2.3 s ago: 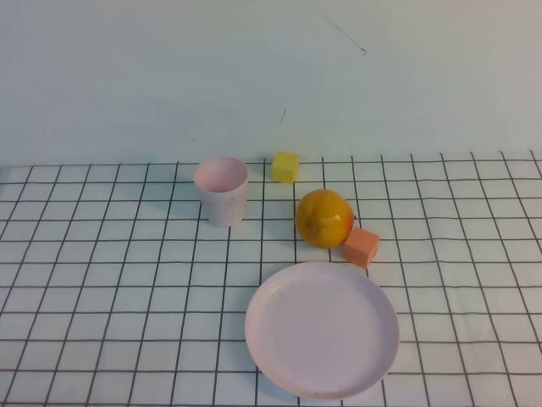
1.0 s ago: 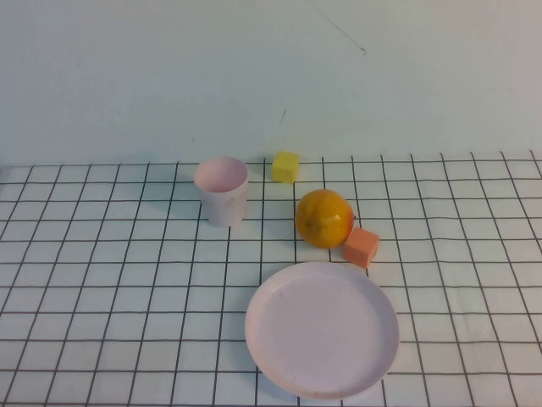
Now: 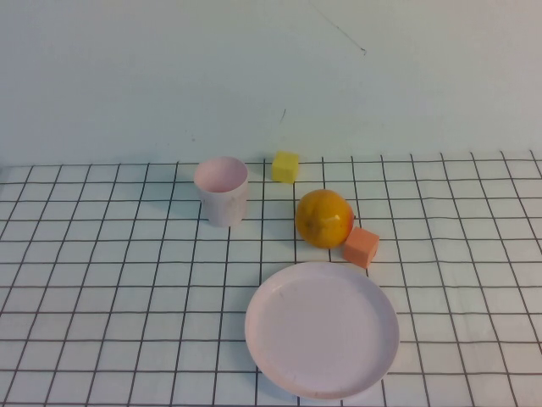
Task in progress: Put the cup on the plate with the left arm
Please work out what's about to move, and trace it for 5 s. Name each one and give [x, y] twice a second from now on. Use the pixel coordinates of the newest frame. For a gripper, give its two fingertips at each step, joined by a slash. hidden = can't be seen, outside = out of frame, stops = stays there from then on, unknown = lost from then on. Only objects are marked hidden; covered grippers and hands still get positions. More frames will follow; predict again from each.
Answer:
pink cup: [222, 192] [222, 192] [222, 192] [222, 192] [222, 192] [236, 200] [279, 247] [319, 305] [330, 305] [336, 305] [336, 305]
robot's left gripper: outside outside [33, 175]/[57, 177] [156, 140]/[198, 144] [189, 167]/[218, 172] [213, 190]/[215, 191] [282, 219]/[283, 220] [323, 286]/[324, 288] [327, 277]/[333, 289] [323, 200]/[326, 206] [313, 8]/[313, 9]

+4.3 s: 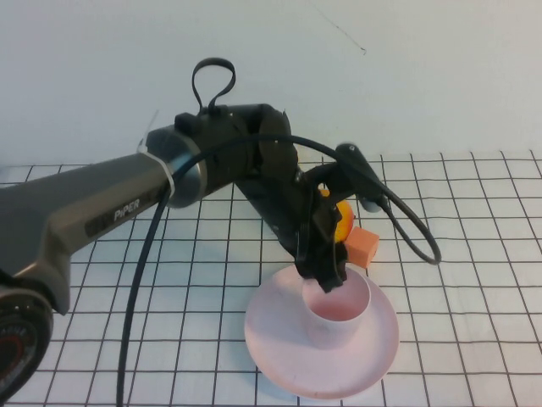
robot's left gripper: [325, 258]/[336, 280] [324, 90]/[324, 90] outside [289, 45]/[289, 45] [308, 56]/[309, 56] outside [210, 76]/[210, 76] [9, 255]/[9, 255] outside [22, 405]/[22, 405] outside

